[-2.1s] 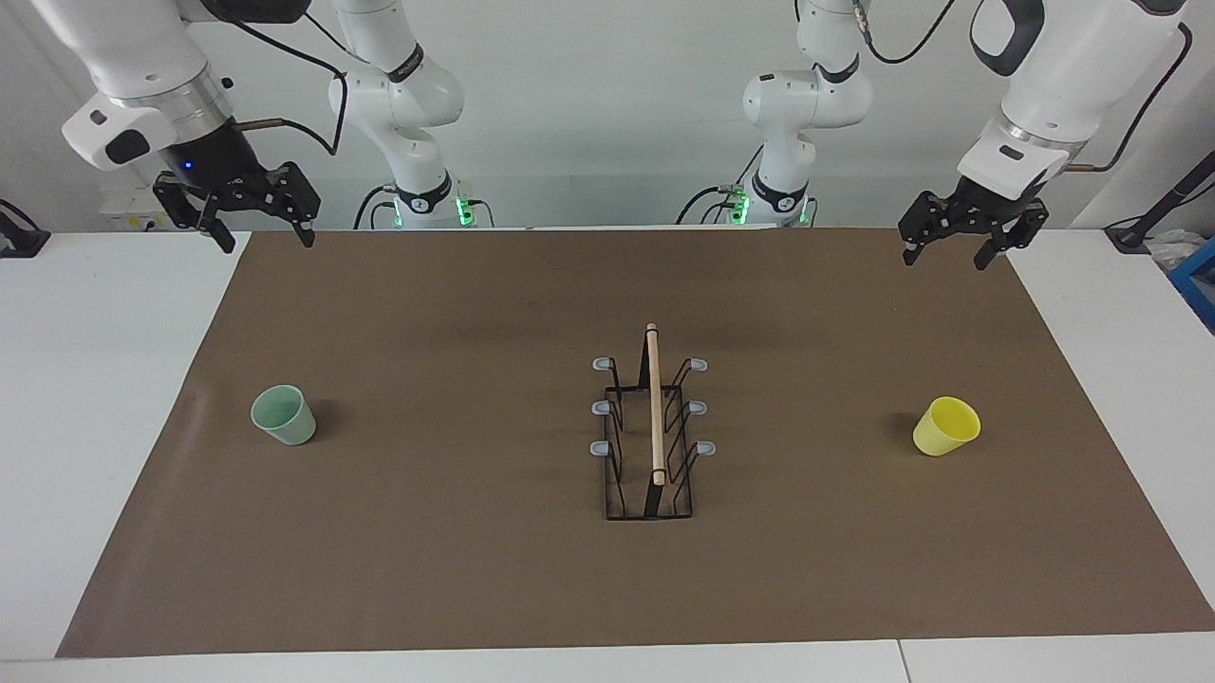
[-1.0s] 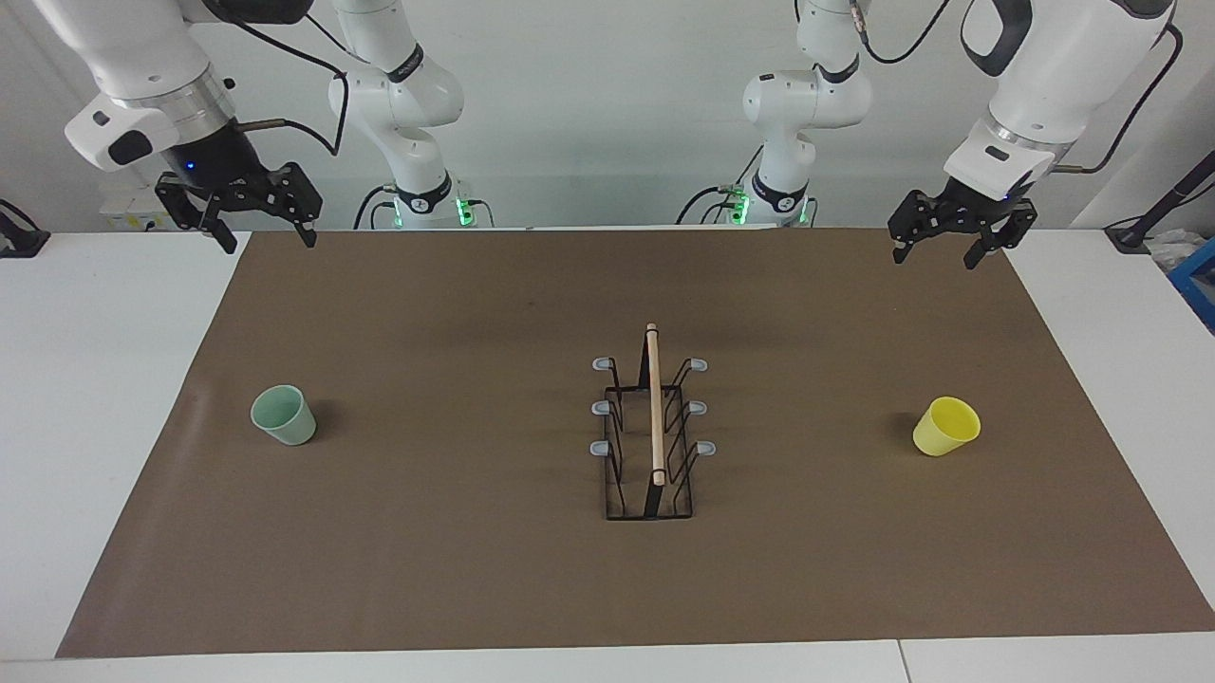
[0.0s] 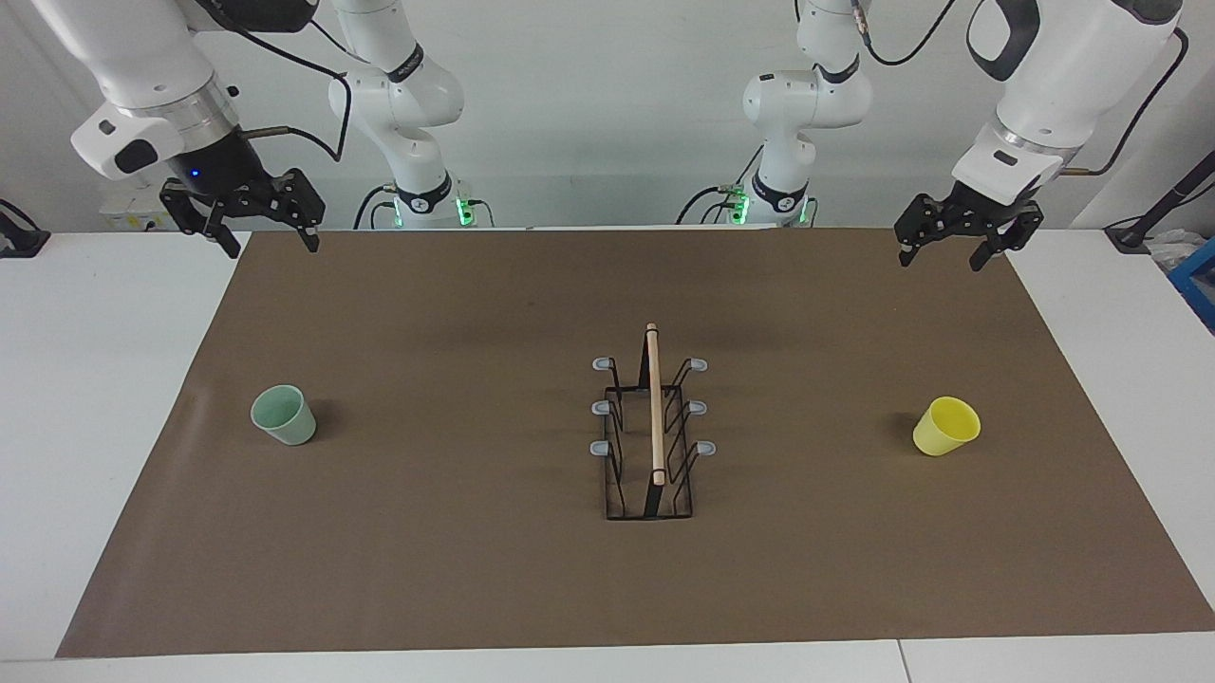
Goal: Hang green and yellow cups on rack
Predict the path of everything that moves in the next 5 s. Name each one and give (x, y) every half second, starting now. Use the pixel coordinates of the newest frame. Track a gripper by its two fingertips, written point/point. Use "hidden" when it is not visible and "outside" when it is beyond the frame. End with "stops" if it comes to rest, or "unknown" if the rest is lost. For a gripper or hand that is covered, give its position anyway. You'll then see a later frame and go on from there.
robot's left gripper: (909, 261)/(974, 265) (915, 282)/(982, 285) (934, 341)/(1000, 342) (961, 389)/(1022, 384) (980, 423)/(1022, 401) (989, 454)/(1006, 414) (1006, 461)/(993, 414) (996, 455)/(974, 406) (972, 448)/(942, 403) (941, 448)/(910, 404) (935, 452)/(903, 408)
robot's right gripper: (238, 253)/(311, 247) (269, 286)/(339, 279) (292, 321)/(360, 315) (312, 350)/(376, 338) (283, 349)/(330, 314) (287, 361)/(318, 320) (303, 404)/(322, 359) (326, 429)/(336, 384) (325, 433)/(333, 390) (314, 437)/(320, 395) (308, 439)/(310, 398)

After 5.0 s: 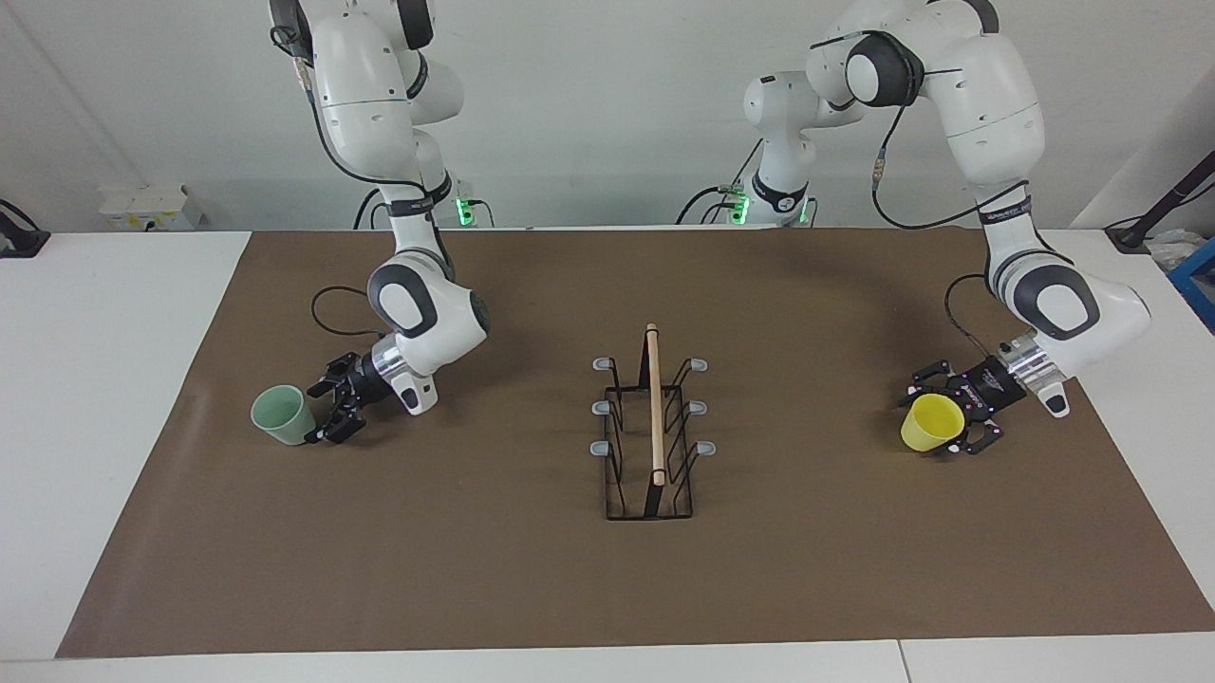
green cup: (283, 414) (283, 414) (281, 414) (280, 411) (281, 409) (287, 401) (302, 389) (344, 369) (398, 344) (433, 323) (464, 308)
yellow cup: (932, 421) (925, 417) (947, 421) (973, 420) (1000, 410) (1014, 394) (1010, 376) (983, 366) (921, 367) (851, 375) (799, 376)
robot's left gripper: (935, 452)/(903, 408) (923, 449)/(902, 418) (948, 454)/(923, 424) (978, 456)/(948, 426) (1007, 447)/(978, 417) (1033, 432)/(1008, 402) (1039, 415)/(1019, 386) (992, 401)/(989, 377) (929, 402)/(945, 388) (836, 408)/(859, 404) (798, 401)/(824, 404)
robot's right gripper: (308, 439)/(310, 398) (294, 442)/(295, 401) (281, 446)/(281, 405) (278, 442)/(278, 413) (281, 443)/(281, 414) (287, 438)/(290, 409) (308, 417)/(318, 388) (347, 401)/(364, 371) (396, 370)/(418, 340) (435, 358)/(458, 325) (467, 341)/(492, 304)

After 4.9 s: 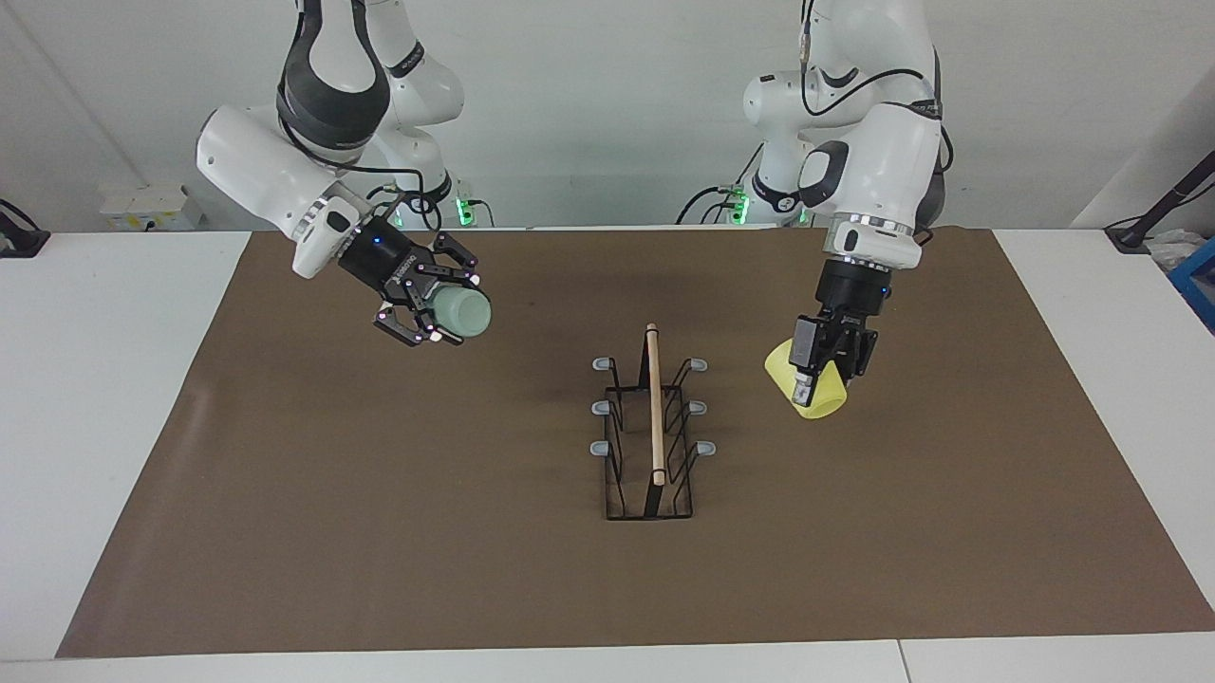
green cup: (458, 309) (504, 298) (539, 317) (580, 333) (601, 349) (611, 363) (611, 366) (611, 368) (617, 368) (617, 370) (611, 376)
yellow cup: (807, 378) (752, 370) (736, 370) (720, 375) (706, 373) (698, 370) (694, 362) (687, 351) (687, 355) (689, 375) (691, 376)
robot's left gripper: (805, 403)/(830, 404) (746, 388)/(775, 396) (732, 387)/(760, 396) (711, 392)/(740, 401) (696, 389)/(726, 399) (687, 385)/(717, 395) (686, 372)/(717, 382) (678, 354)/(710, 360) (678, 352)/(711, 356) (677, 341)/(725, 346) (720, 342)/(771, 349)
robot's right gripper: (464, 343)/(489, 306) (509, 334)/(537, 297) (543, 350)/(569, 313) (582, 366)/(607, 331) (607, 372)/(632, 339) (618, 392)/(640, 358) (618, 392)/(641, 359) (617, 394)/(641, 361) (623, 393)/(645, 360) (621, 395)/(645, 359) (610, 400)/(642, 354)

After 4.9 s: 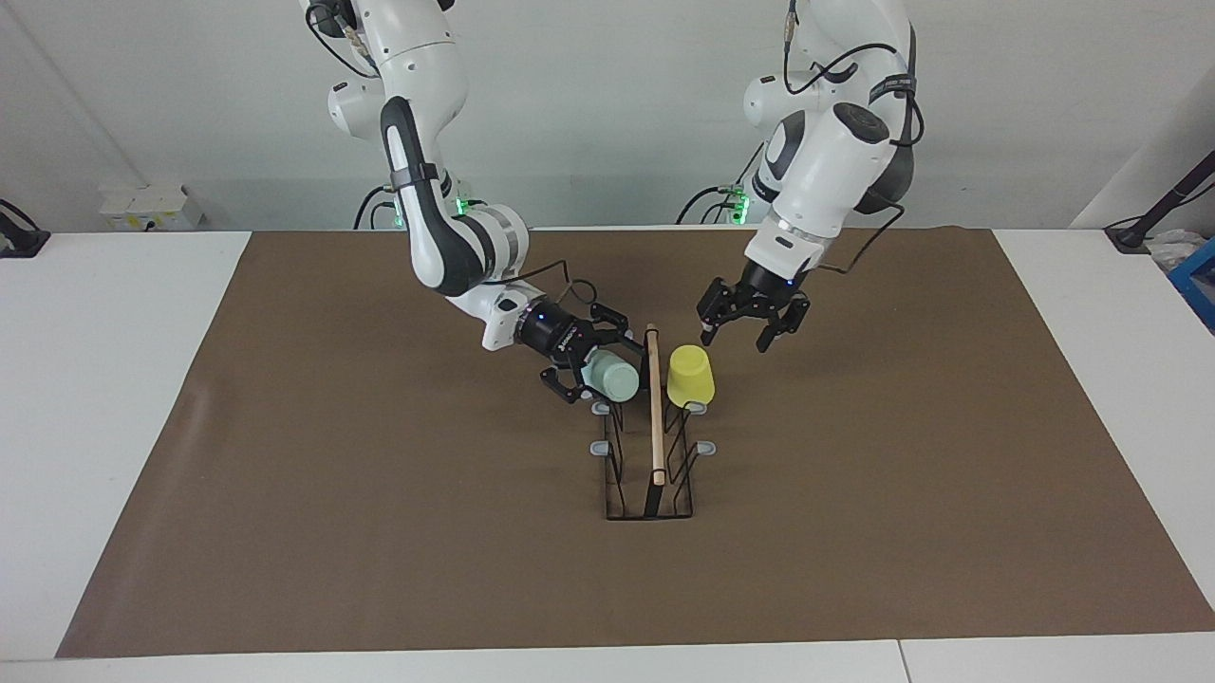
robot's left gripper: (710, 342)/(761, 349) (794, 337)/(849, 341) (839, 310)/(898, 313) (877, 290)/(936, 294) (927, 260)/(992, 267) (947, 249)/(1018, 257) (931, 249)/(1002, 258) stops
robot's right gripper: (612, 399)/(643, 354) (603, 405)/(637, 359) (591, 407)/(629, 364) (580, 405)/(620, 366) (568, 391)/(611, 358) (549, 383)/(596, 355) (537, 362)/(586, 337) (507, 354)/(559, 333) (454, 360)/(509, 346) (466, 354)/(523, 339) (477, 347)/(532, 335)

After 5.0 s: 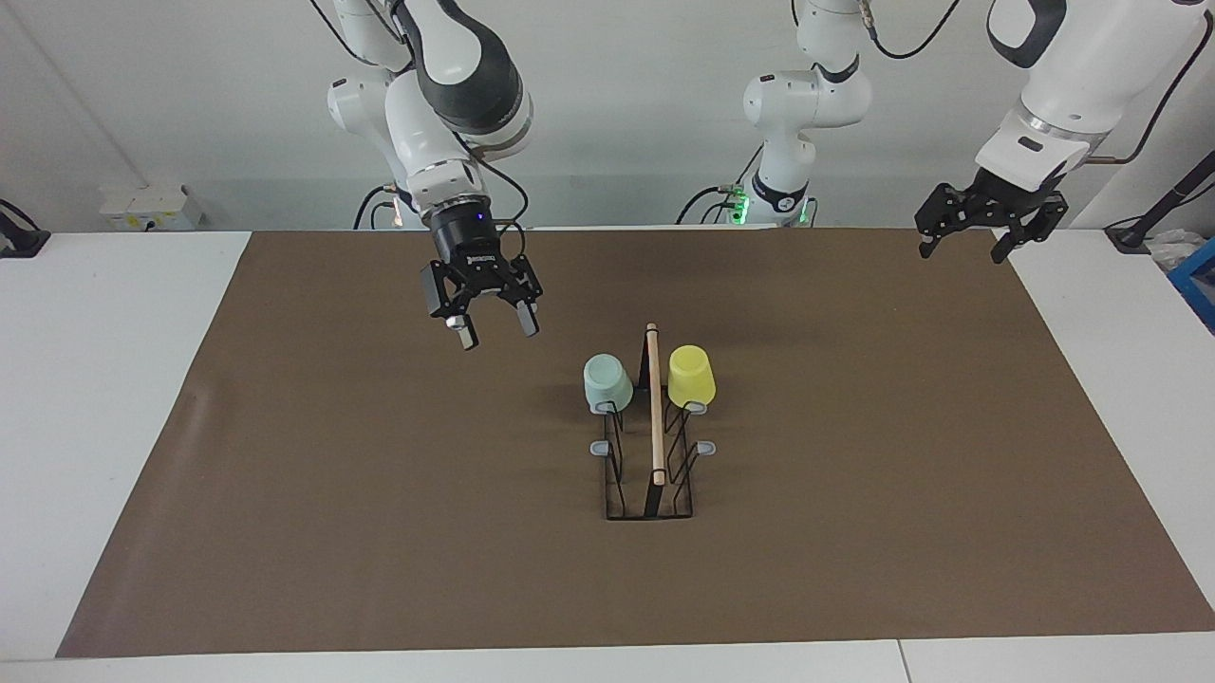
robot's right gripper: (477, 347)/(532, 335) (488, 348)/(535, 338) (495, 354)/(539, 339) (506, 365)/(546, 325) (463, 355)/(505, 305) (388, 343)/(437, 300) (354, 317)/(409, 283) (287, 285)/(355, 265) (240, 248)/(309, 232) (239, 223)/(305, 205) (243, 221)/(309, 206)

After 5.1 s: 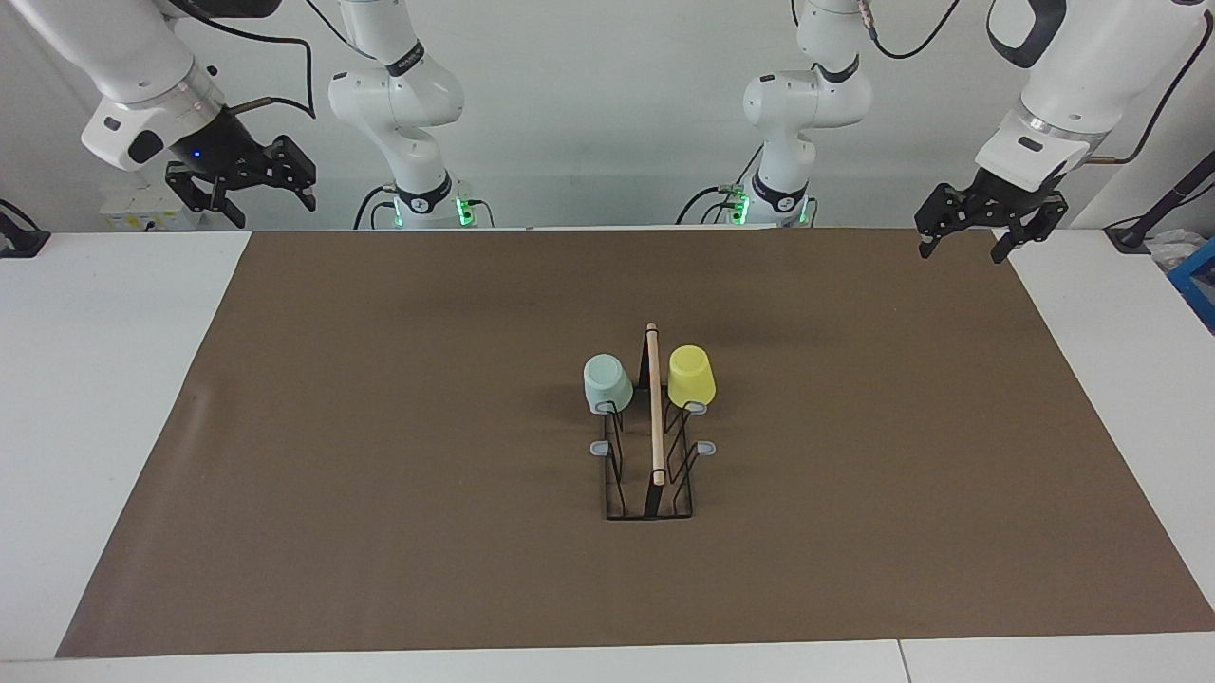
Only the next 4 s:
robot's right gripper: (245, 222)/(310, 207) (250, 230)/(316, 216) (235, 227)/(303, 213) (220, 250)/(292, 237) (224, 257)/(296, 244) (224, 256)/(296, 243) (231, 256)/(304, 243) stops

